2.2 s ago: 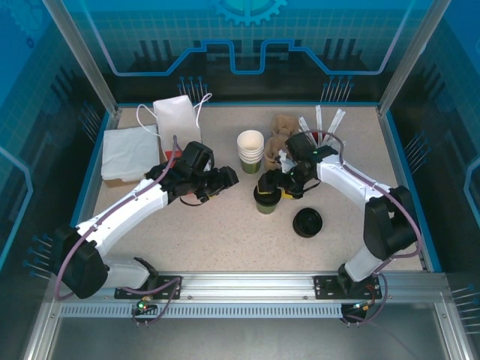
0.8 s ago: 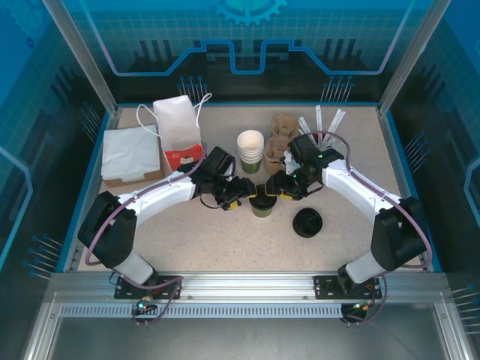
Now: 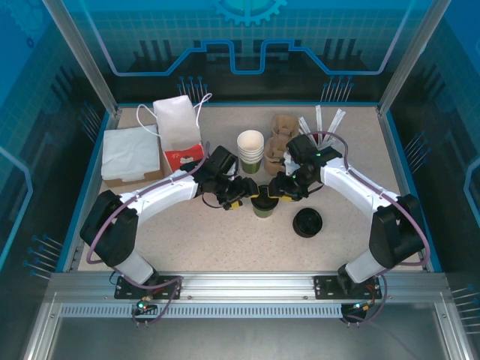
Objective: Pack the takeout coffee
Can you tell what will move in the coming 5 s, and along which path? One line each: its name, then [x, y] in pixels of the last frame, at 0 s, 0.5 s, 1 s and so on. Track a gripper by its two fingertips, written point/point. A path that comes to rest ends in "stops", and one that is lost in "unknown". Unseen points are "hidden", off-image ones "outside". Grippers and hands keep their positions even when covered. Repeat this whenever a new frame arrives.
robot's left gripper: [242, 204]/[256, 196] [243, 202]/[257, 194] [245, 202]/[256, 196] [246, 202]/[257, 197] [244, 199]/[260, 192] [227, 184]/[244, 175] [203, 190]/[224, 180] [196, 195]/[219, 184] stops
robot's right gripper: [271, 196]/[280, 198] [270, 196]/[279, 198] [271, 196]/[279, 198] [271, 196]/[279, 198] [267, 191]/[281, 193] [265, 187]/[291, 186] [254, 193]/[280, 183] [251, 202]/[276, 189] [251, 204]/[275, 191] [250, 206]/[273, 193] [253, 210]/[274, 199]

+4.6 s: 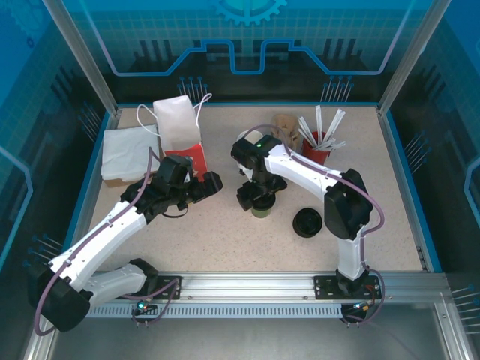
green coffee cup with black lid: [262, 202] [262, 202] [270, 195] [298, 191] [327, 188] [349, 183] [357, 178] stops
robot's left gripper: [196, 196]/[219, 185] [196, 196]/[219, 185] [196, 196]/[219, 185] [196, 196]/[218, 185] [197, 196]/[219, 184] [197, 196]/[220, 184] [197, 195]/[220, 183] [197, 193]/[220, 182] [195, 189]/[218, 177] [184, 172]/[206, 160] [143, 157]/[163, 137]
robot's right gripper: [250, 208]/[274, 194] [253, 210]/[274, 199] [261, 203]/[282, 193] [308, 186]/[332, 184] [337, 187]/[362, 191] [337, 184]/[360, 188] [346, 179]/[368, 185] [345, 178]/[371, 184] [352, 170]/[379, 177] [353, 155]/[380, 163] [313, 155]/[335, 158]

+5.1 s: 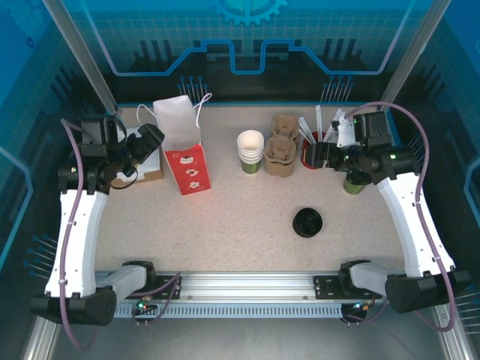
red and white paper bag: [182, 146] [182, 146] [181, 140] [181, 145] [196, 163] [213, 178] [220, 185] stops
brown pulp cup carrier: [283, 140] [283, 140] [283, 140] [283, 140] [283, 140] [283, 140] [282, 140] [282, 139] [282, 139] [285, 136] [280, 126]
robot's left gripper: [140, 157]/[159, 137] [151, 152]/[165, 139] [158, 141]/[159, 141] [155, 149]/[155, 149] [165, 170]/[165, 170] [184, 182]/[184, 182] [188, 184]/[196, 182] [180, 180]/[196, 176] [173, 174]/[190, 170] [170, 171]/[188, 167] [169, 170]/[187, 166]
robot's right gripper: [308, 156]/[329, 159] [303, 158]/[324, 160] [302, 158]/[324, 160] [295, 156]/[315, 157] [285, 157]/[302, 160] [281, 156]/[297, 158] [281, 154]/[295, 157] [285, 154]/[295, 155] [290, 155]/[293, 155] [291, 148]/[293, 148] [288, 141]/[289, 141]

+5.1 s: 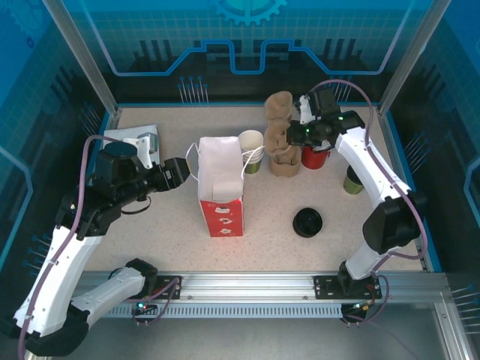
brown pulp cup carrier: [278, 124] [281, 89] [283, 67] [267, 78] [265, 92] [264, 106] [266, 116] [269, 119] [269, 118] [268, 120] [263, 117]
robot's left gripper: [169, 169]/[187, 165] [178, 142]/[194, 140] [221, 121]/[233, 121] [239, 115]/[251, 116] [244, 112]/[245, 112] [245, 130]/[246, 130] [245, 140]/[246, 140] [249, 142]/[249, 143] [249, 141]/[250, 142] [247, 139]/[252, 142] [207, 134]/[225, 141]
robot's right gripper: [288, 139]/[289, 139] [294, 110]/[294, 110] [295, 99]/[295, 99] [282, 110]/[282, 109] [277, 117]/[277, 116] [290, 131]/[303, 124] [285, 134]/[301, 108] [266, 134]/[276, 104] [267, 130]/[272, 111] [267, 126]/[270, 116] [269, 129]/[271, 121]

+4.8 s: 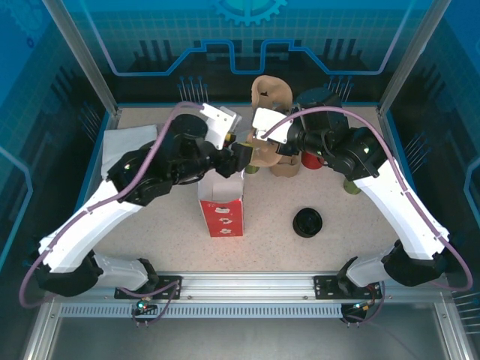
red and white paper bag: [221, 186] [221, 186] [221, 187] [221, 188] [222, 189] [223, 191] [224, 196] [225, 200] stops
brown pulp cup carrier: [268, 121] [255, 112] [241, 130] [226, 148] [219, 162] [222, 170] [225, 179] [227, 186] [229, 186] [231, 187] [232, 188]
robot's left gripper: [235, 138]/[251, 147] [165, 138]/[184, 138] [184, 162]/[195, 157] [187, 165]/[190, 164] [188, 166]/[188, 166] [187, 168]/[188, 168] [188, 169]/[188, 168] [188, 170]/[189, 170] [191, 172]/[192, 172] [193, 173]/[193, 173] [188, 175]/[188, 174]
robot's right gripper: [269, 128]/[272, 121] [257, 119]/[260, 111] [218, 133]/[219, 127] [217, 152]/[218, 147] [223, 163]/[223, 159] [226, 174]/[226, 170] [229, 184]/[229, 181] [230, 193]/[230, 190] [234, 192]/[234, 189] [234, 193]/[234, 190] [235, 196]/[235, 194]

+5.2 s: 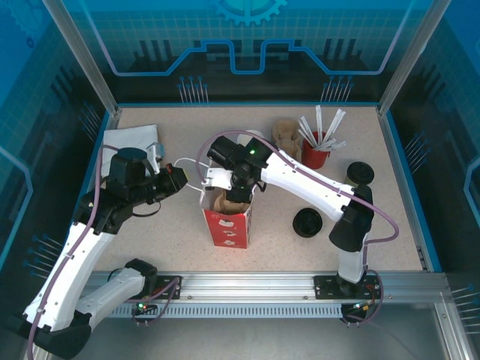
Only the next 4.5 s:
brown pulp cup carrier: [233, 189] [237, 191] [237, 193] [238, 197] [238, 201] [238, 205] [238, 208] [238, 213] stops
robot's right gripper: [236, 197]/[236, 194] [240, 198]/[240, 195] [240, 200]/[240, 197] [240, 202]/[241, 200] [241, 205]/[241, 202] [243, 208]/[243, 205] [245, 211]/[245, 208] [247, 216]/[248, 213] [247, 217]/[248, 212] [241, 214]/[243, 204]

